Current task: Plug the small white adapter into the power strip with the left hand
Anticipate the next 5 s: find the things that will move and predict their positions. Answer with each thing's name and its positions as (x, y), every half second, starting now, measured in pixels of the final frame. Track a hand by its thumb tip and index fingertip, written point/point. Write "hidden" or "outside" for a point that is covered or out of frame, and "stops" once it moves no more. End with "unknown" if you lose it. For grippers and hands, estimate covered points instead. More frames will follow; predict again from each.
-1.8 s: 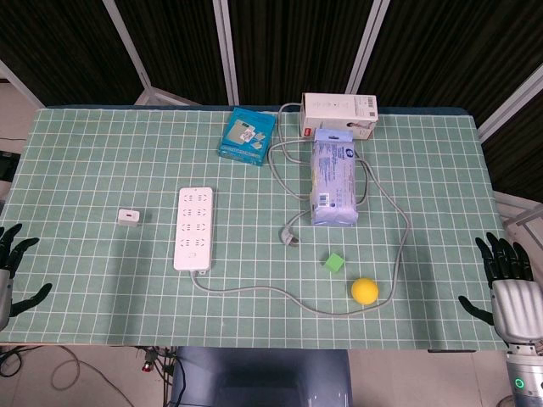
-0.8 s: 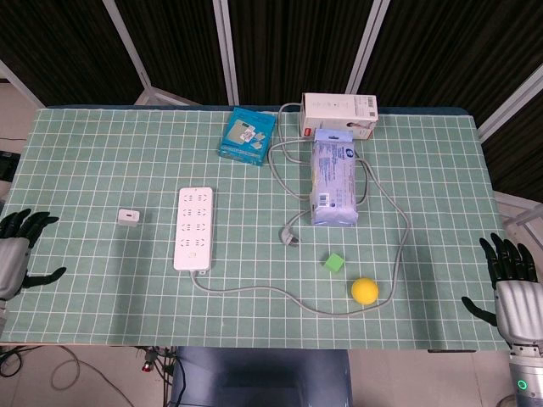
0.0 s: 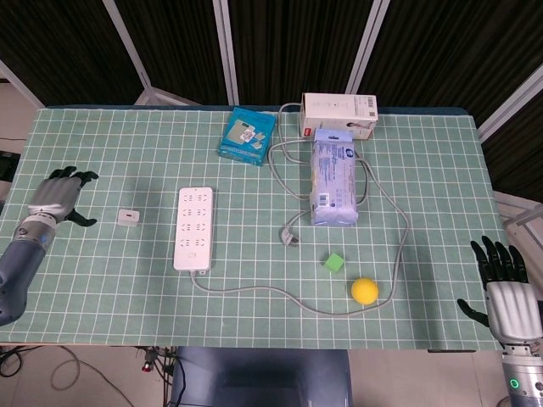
small white adapter: (128, 218) (128, 218) (128, 218) (128, 218) (129, 218) (133, 217) (137, 210) (152, 205) (168, 212) (178, 222) (182, 231)
left robot hand: (95, 221)/(98, 176) (111, 226)/(115, 188) (126, 230)/(131, 199) (129, 228)/(134, 204) (128, 226)/(132, 206) (133, 224)/(137, 206) (137, 218)/(141, 201) (150, 214)/(152, 195) (167, 220)/(169, 202) (180, 232)/(182, 213) (185, 240)/(187, 222)
right robot hand: (459, 300)/(473, 242) (460, 300)/(474, 242) (462, 300)/(475, 242) (462, 299)/(476, 242) (462, 300)/(475, 242) (461, 300)/(474, 242) (462, 299)/(476, 242) (462, 299)/(477, 242) (464, 298)/(481, 241) (466, 298)/(484, 240) (467, 298)/(486, 240)

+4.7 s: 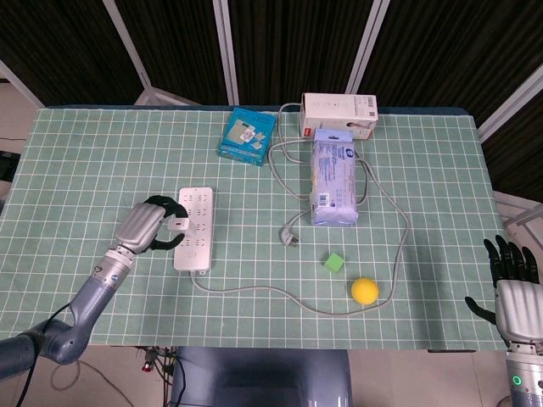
small white adapter: (181, 226) (184, 232) (187, 234) (188, 234) (189, 234) (189, 235) stops
left robot hand: (183, 236)/(186, 217) (186, 241)/(190, 223) (189, 243)/(193, 225) (190, 243)/(194, 226) (190, 244)/(195, 226) (191, 244)/(196, 227) (192, 246)/(197, 229) stops
right robot hand: (467, 298)/(485, 240) (467, 297)/(487, 240) (469, 297)/(489, 239) (470, 297)/(491, 239) (470, 297)/(491, 239) (470, 297)/(491, 239) (471, 297)/(492, 239) (471, 297)/(493, 239) stops

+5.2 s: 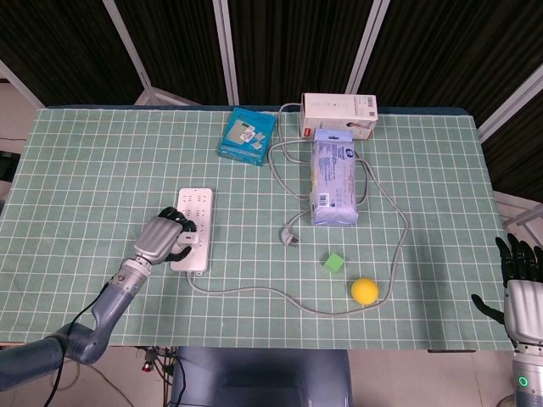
left robot hand: (190, 248)/(195, 231) (188, 248)/(194, 232) (187, 249)/(193, 233) (187, 250)/(194, 230) (184, 252)/(197, 219) (186, 245)/(199, 211) (188, 245)/(201, 231) (195, 243)/(201, 240) (202, 252)/(206, 249) (200, 254)/(204, 251) (193, 249)/(195, 245)
right robot hand: (473, 295)/(497, 238) (473, 296)/(497, 238) (473, 295)/(497, 238) (473, 295)/(497, 237) (473, 295)/(497, 237) (473, 295)/(497, 237) (473, 296)/(498, 238) (475, 295)/(503, 238) (477, 294)/(507, 237) (479, 293)/(511, 237) (480, 293)/(512, 237)

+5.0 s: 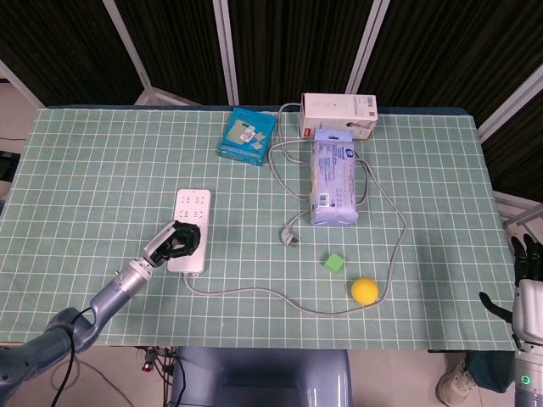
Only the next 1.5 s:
left robot hand: (193, 249)/(195, 245) (188, 245)/(191, 241) (172, 232)/(180, 230) (122, 231)/(125, 207)

